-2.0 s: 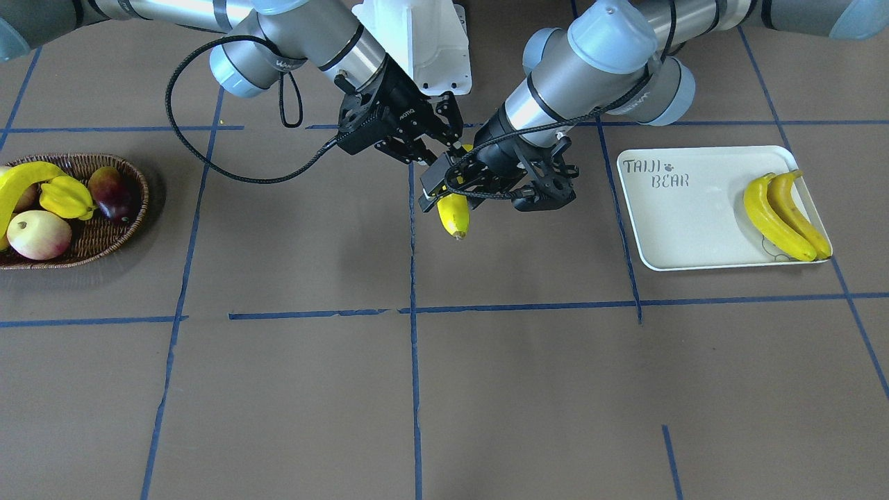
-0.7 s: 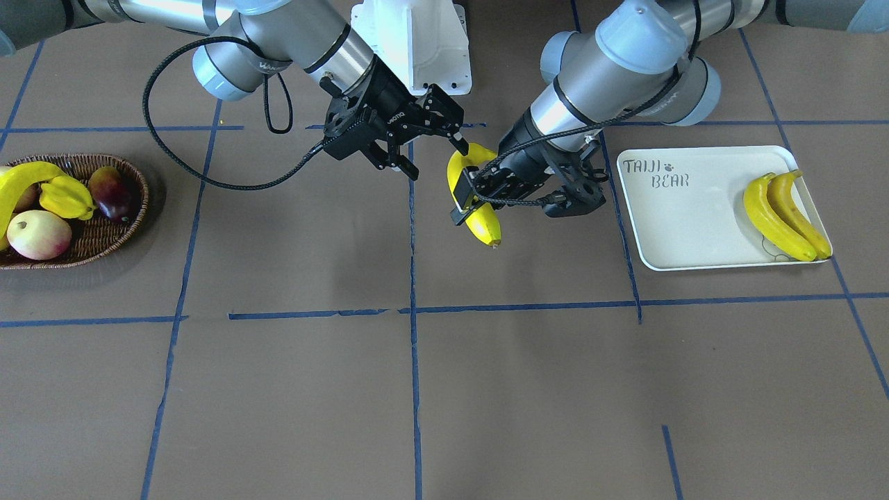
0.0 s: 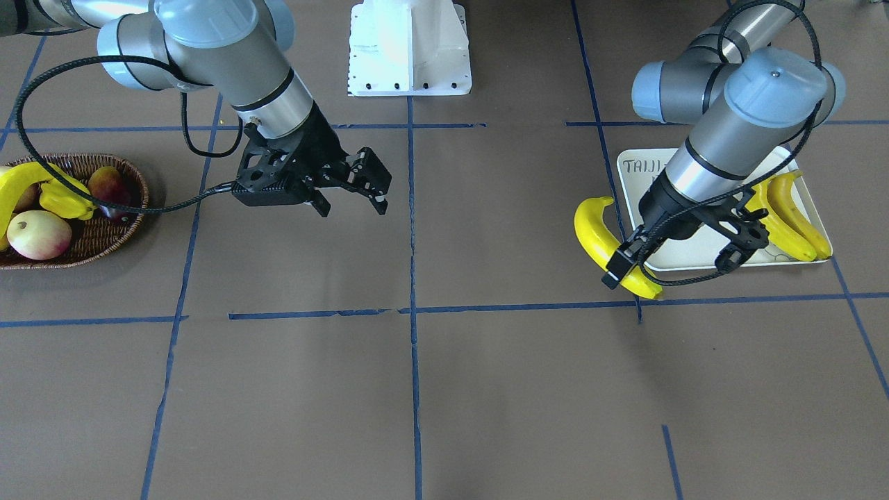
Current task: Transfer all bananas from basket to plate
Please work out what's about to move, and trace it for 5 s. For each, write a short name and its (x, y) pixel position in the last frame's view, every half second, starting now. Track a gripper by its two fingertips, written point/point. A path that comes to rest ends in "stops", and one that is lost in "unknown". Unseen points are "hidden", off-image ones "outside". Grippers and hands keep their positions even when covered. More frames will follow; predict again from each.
yellow banana: (608, 249) (661, 236) (713, 223) (753, 214) (748, 220) stops
robot's left gripper: (618, 274)/(605, 285) (704, 263)/(690, 275) (752, 239)/(738, 250) (765, 231)/(751, 242) (798, 228)/(767, 250) (816, 222)/(778, 240) (796, 218)/(755, 226) (791, 219)/(750, 226) stops
robot's right gripper: (383, 211)/(330, 213) (280, 218)/(219, 216) (236, 220)/(171, 222) (234, 220)/(169, 222) (232, 221)/(167, 222) (189, 226)/(121, 229) (83, 185)/(14, 187) (31, 151)/outside (21, 171)/outside (32, 190)/outside (38, 196)/outside

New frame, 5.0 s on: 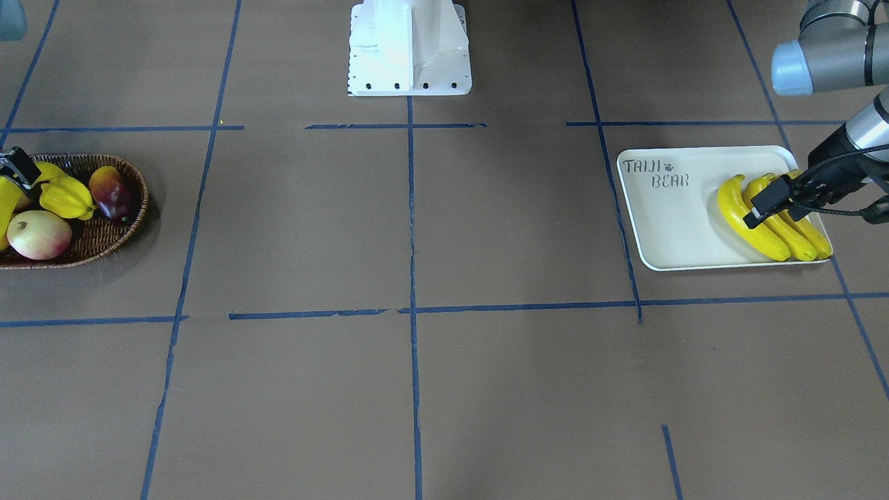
yellow banana: (15, 189) (17, 188) (28, 187) (58, 187) (157, 185) (293, 180) (359, 171) (396, 160) (427, 151) stops
robot's left gripper: (789, 219)/(748, 226) (789, 219)/(748, 225) (788, 219)/(747, 225) (787, 217)/(745, 222) (773, 218)/(730, 218) (716, 219)/(671, 212) (612, 201)/(566, 195) (535, 176)/(487, 172) (486, 166)/(437, 164) (465, 164)/(416, 161) (450, 168)/(412, 165)
robot's right gripper: (38, 196)/outside (34, 198)/(12, 194) (37, 184)/(15, 181) (63, 174)/(41, 174) (170, 195)/(149, 200) (315, 173)/(295, 181) (396, 164)/(377, 173) (430, 147)/(412, 158) (447, 136)/(428, 148) stops

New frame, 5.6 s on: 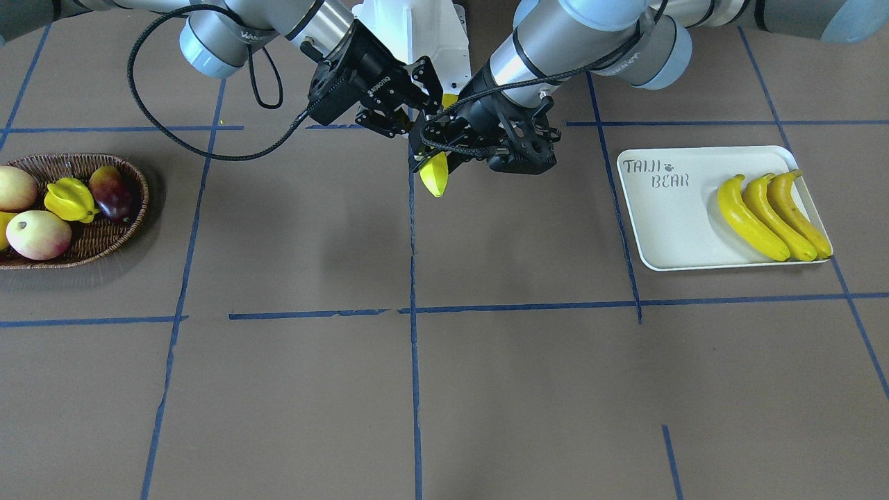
yellow banana: (435, 146) (436, 143) (462, 154) (538, 193) (611, 218) (682, 220) (715, 224) (731, 228) stops
robot's left gripper: (444, 171)/(409, 168) (435, 169)/(414, 167) (442, 171)/(421, 169) (519, 212)/(501, 215) (634, 249)/(621, 260) (707, 242)/(696, 256) (744, 246)/(732, 259) (753, 249)/(740, 262) (809, 239)/(774, 263) outside/(871, 235) outside
robot's right gripper: (451, 130)/(432, 142) (453, 129)/(433, 142) (454, 124)/(414, 150) (412, 157)/(364, 176) (328, 210)/(272, 219) (206, 238)/(143, 248) (168, 242)/(103, 254) (166, 242)/(101, 254) (134, 245)/(66, 257) outside outside

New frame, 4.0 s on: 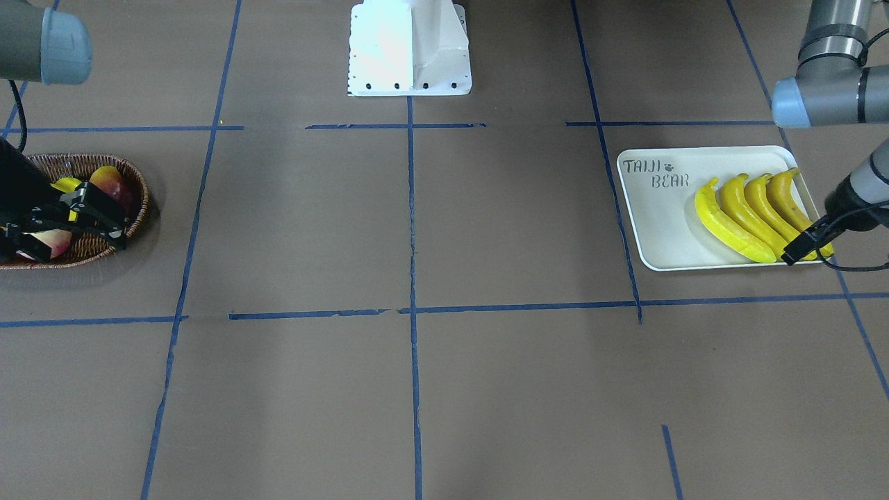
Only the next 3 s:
robot's left gripper: (817, 239)/(781, 262) outside/(880, 231) outside outside outside outside outside
robot's right gripper: (127, 246)/(58, 258) outside outside outside stops

